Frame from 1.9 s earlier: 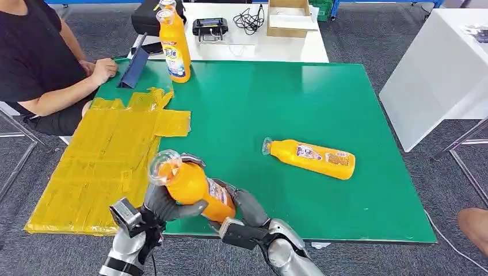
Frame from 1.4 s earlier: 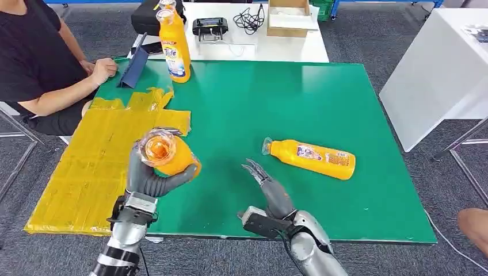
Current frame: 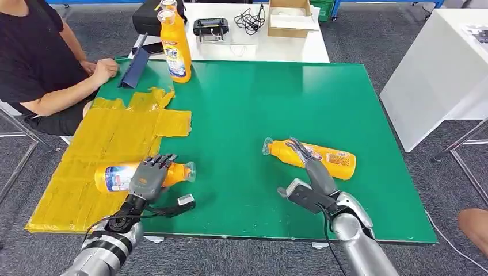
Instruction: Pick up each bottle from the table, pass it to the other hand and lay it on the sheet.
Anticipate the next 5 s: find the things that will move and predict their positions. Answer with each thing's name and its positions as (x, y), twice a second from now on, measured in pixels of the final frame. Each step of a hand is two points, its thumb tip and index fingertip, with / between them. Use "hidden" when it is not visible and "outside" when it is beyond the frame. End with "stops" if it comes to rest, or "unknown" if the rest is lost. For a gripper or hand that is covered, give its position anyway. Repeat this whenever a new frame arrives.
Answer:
orange detergent bottle: (142, 175) (145, 172) (146, 171) (135, 169) (83, 161) (45, 132) (105, 81) (156, 59) (168, 62) stops
orange detergent bottle: (312, 158) (312, 158) (312, 158) (312, 158) (312, 158) (312, 158) (312, 158) (313, 160) (314, 163) (295, 158) (264, 148)
left robot hand: (162, 187)/(175, 156) (176, 181)/(172, 144) (171, 168)/(169, 133) (164, 165)/(169, 129) (163, 169)/(170, 130) (163, 170)/(171, 131) (163, 168)/(172, 128) (163, 165)/(174, 125) (165, 163)/(177, 124) (171, 164)/(183, 125) (181, 166)/(190, 128)
right robot hand: (278, 190)/(287, 143) (282, 190)/(292, 146) (288, 179)/(296, 143) (293, 167)/(308, 137) (300, 163)/(319, 136) (306, 162)/(324, 137) (310, 165)/(324, 142) (315, 170)/(324, 148) (319, 175)/(325, 153) (302, 176)/(308, 150) (272, 174)/(280, 143)
human hand on the left: (112, 62)/(119, 68) (96, 72)/(103, 78) (125, 108)/(133, 115) (148, 140)/(153, 148) (108, 145)/(108, 155) (43, 113)/(45, 120) (88, 58)/(95, 66) (143, 40)/(153, 50) (156, 48)/(169, 56) (149, 58)/(161, 65) (128, 69)/(137, 75)

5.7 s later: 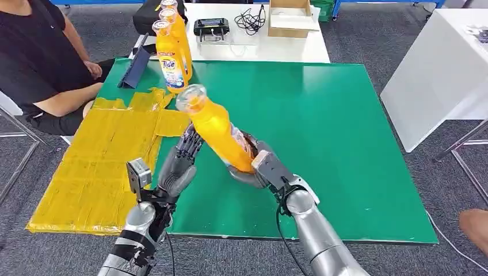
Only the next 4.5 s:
orange detergent bottle: (220, 133) (206, 138) (198, 150) (197, 158) (196, 160) (189, 159) (173, 152) (157, 163) (160, 157) (161, 162)
left robot hand: (194, 168)/(200, 131) (205, 172)/(197, 137) (210, 172)/(198, 128) (208, 169)/(201, 122) (205, 169)/(195, 128) (200, 169)/(188, 129) (187, 167)/(178, 130) (175, 175)/(183, 145) (180, 177)/(186, 139) (160, 165)/(166, 124)
right robot hand: (230, 170)/(240, 133) (218, 178)/(227, 139) (208, 187)/(217, 150) (203, 193)/(216, 157) (203, 194)/(215, 158) (210, 188)/(215, 142) (232, 159)/(236, 114) (261, 145)/(247, 104) (271, 153)/(255, 112) (278, 173)/(268, 123)
human hand on the left: (99, 85)/(104, 88) (99, 85)/(104, 88) (99, 85)/(104, 88) (99, 85)/(104, 88) (99, 85)/(104, 88) (99, 85)/(104, 88) (99, 85)/(104, 88) (99, 85)/(104, 88) (99, 85)/(104, 88) (83, 59)/(89, 65)

